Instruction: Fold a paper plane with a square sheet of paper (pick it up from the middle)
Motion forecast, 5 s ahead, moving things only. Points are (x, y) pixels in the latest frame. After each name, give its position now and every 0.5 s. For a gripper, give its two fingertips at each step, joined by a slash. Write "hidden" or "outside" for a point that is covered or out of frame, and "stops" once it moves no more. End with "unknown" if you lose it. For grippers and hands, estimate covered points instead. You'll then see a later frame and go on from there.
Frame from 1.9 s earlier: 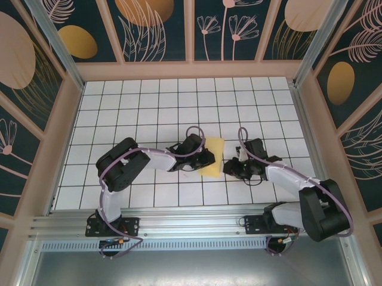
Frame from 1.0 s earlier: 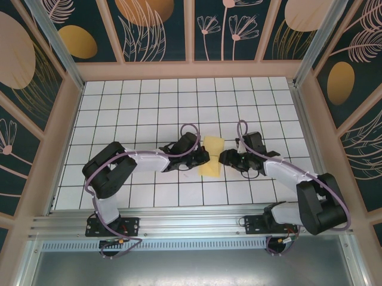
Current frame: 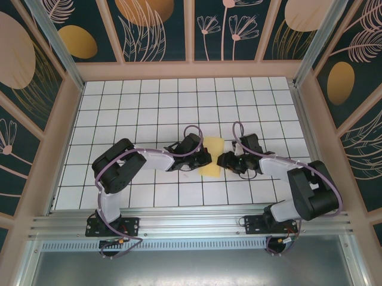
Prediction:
yellow paper sheet: (211, 157) (211, 157) (211, 157) (211, 157) (211, 157) (217, 149) (224, 141) (225, 144) (218, 155) (214, 156) (212, 155)
robot's left gripper: (210, 160)/(210, 160) (210, 160)/(210, 160) (210, 161)/(210, 161) (210, 161)/(210, 161) (210, 161)/(210, 161) (210, 161)/(210, 161) (197, 152)/(201, 151) (161, 149)/(165, 146) (146, 151)/(150, 148) (160, 154)/(164, 151) (184, 156)/(188, 154)
robot's right gripper: (218, 163)/(224, 166) (217, 163)/(222, 165) (218, 162)/(223, 165) (217, 162)/(222, 165) (217, 161)/(220, 162) (216, 163)/(218, 164) (223, 154)/(224, 154) (230, 151)/(231, 151) (207, 166)/(213, 164) (197, 155)/(204, 156) (213, 166)/(214, 166)

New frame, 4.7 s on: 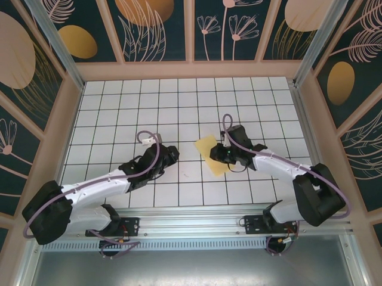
robot's left gripper: (171, 152)/(175, 150) (187, 158)/(191, 156) (189, 157)/(193, 155) (189, 158)/(194, 155) (205, 155)/(208, 154) (204, 158)/(208, 157) (203, 161)/(207, 160) (203, 161)/(207, 160) (203, 162)/(207, 161) (202, 163)/(206, 162) (200, 162)/(205, 161)
robot's right gripper: (210, 155)/(212, 155) (213, 167)/(213, 167) (215, 172)/(216, 173) (203, 169)/(205, 170) (226, 156)/(230, 159) (221, 161)/(225, 163) (220, 160)/(224, 162) (222, 156)/(226, 159) (220, 163)/(223, 165) (220, 161)/(223, 163) (220, 158)/(222, 159)

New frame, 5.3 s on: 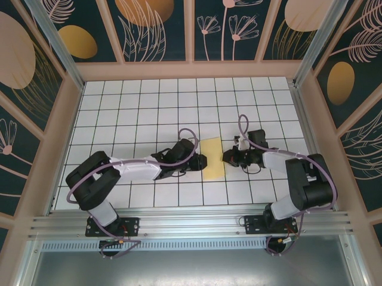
robot's left gripper: (200, 162)/(205, 162) (215, 169)/(225, 175) (214, 168)/(224, 175) (218, 170)/(220, 171) (217, 172)/(217, 172) (215, 172)/(215, 172) (216, 171)/(216, 171) (213, 167)/(213, 167) (211, 164)/(211, 164) (209, 166)/(209, 166) (207, 164)/(207, 164)
robot's right gripper: (221, 159)/(221, 159) (222, 159)/(222, 159) (222, 160)/(222, 160) (221, 160)/(222, 160) (223, 155)/(226, 157) (218, 148)/(219, 148) (213, 152)/(214, 152) stops

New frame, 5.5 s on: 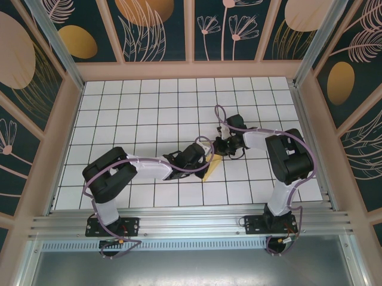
robot's right gripper: (211, 152)/(212, 153) (211, 152)/(212, 153) (211, 152)/(212, 153) (211, 152)/(212, 153) (211, 152)/(212, 153) (211, 152)/(213, 152) (215, 156)/(216, 156) (212, 163)/(213, 163) (213, 165)/(214, 166) (216, 162)/(216, 162) (219, 158)/(220, 159)

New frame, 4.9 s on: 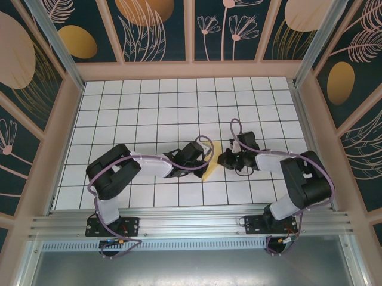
robot's right gripper: (218, 162)/(218, 162) (220, 159)/(220, 160) (222, 160)/(222, 161) (216, 160)/(217, 161) (215, 163)/(216, 163) (212, 168)/(213, 168) (212, 168)/(212, 168) (210, 172)/(211, 172) (208, 173)/(209, 174) (207, 175)/(208, 176) (204, 175)/(205, 176)

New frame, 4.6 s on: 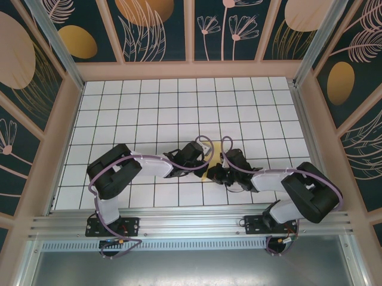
robot's right gripper: (207, 175)/(207, 175) (204, 176)/(205, 176) (204, 176)/(204, 176) (203, 178)/(203, 179) (201, 177)/(202, 178) (207, 171)/(208, 172) (216, 164)/(217, 165) stops

